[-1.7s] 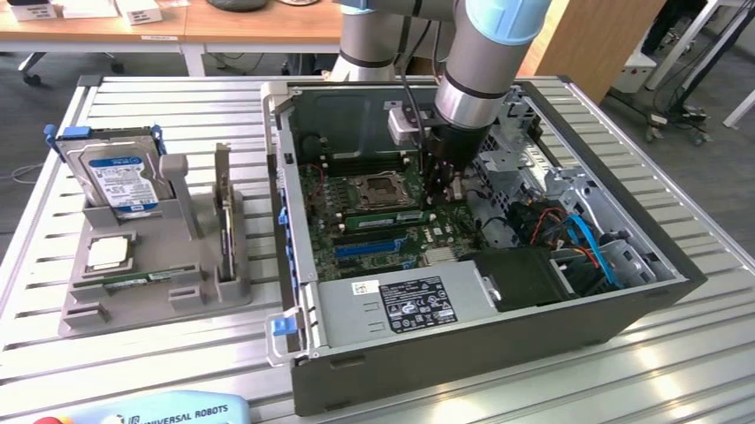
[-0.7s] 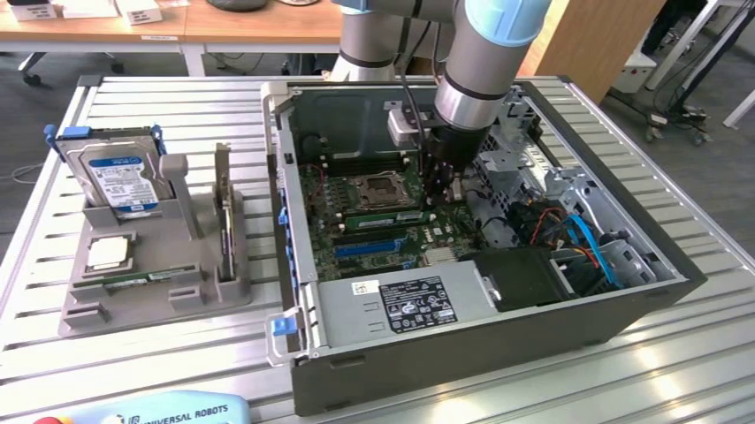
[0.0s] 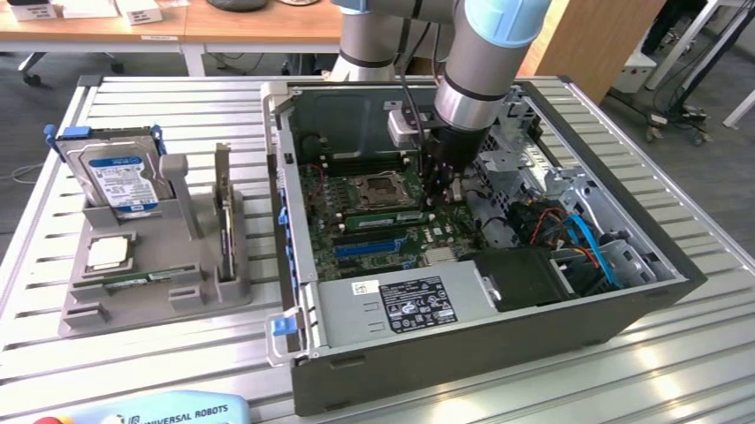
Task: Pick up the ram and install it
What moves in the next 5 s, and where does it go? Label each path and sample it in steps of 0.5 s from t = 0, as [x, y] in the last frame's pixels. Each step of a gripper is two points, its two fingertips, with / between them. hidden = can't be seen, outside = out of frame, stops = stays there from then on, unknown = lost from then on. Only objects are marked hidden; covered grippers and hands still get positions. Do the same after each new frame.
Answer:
gripper: [425, 209]/[425, 209] [425, 209]/[425, 209] [425, 209]/[425, 209] [425, 209]/[425, 209] [427, 204]/[427, 204] [429, 199]/[429, 199] [431, 193]/[431, 193] [431, 192]/[431, 192] [424, 193]/[424, 193] [411, 194]/[411, 194] [401, 195]/[401, 195]

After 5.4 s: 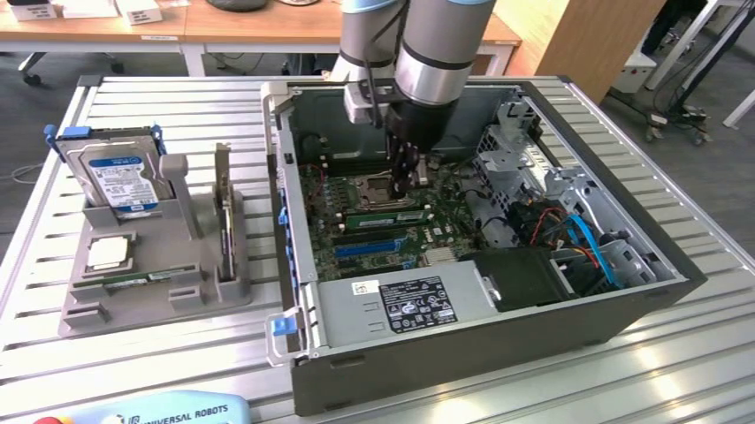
gripper: [395, 196]/[395, 196] [386, 197]/[386, 197] [378, 199]/[378, 199] [375, 199]/[375, 199] [374, 200]/[374, 200] [374, 202]/[374, 202] [374, 203]/[374, 203] stops

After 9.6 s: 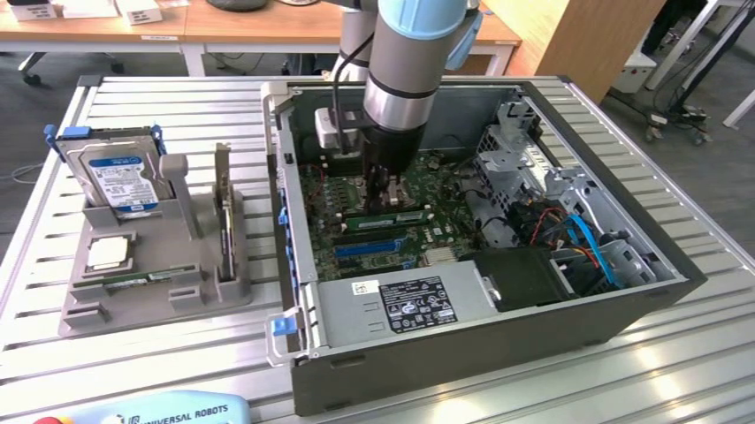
gripper: [372, 213]/[372, 213] [372, 208]/[372, 208] [373, 202]/[374, 202] [375, 195]/[375, 195] [376, 189]/[376, 189] [376, 188]/[376, 188] [379, 188]/[379, 188] [387, 187]/[387, 187] [397, 186]/[397, 187] [404, 186]/[404, 186] [404, 186]/[404, 186]

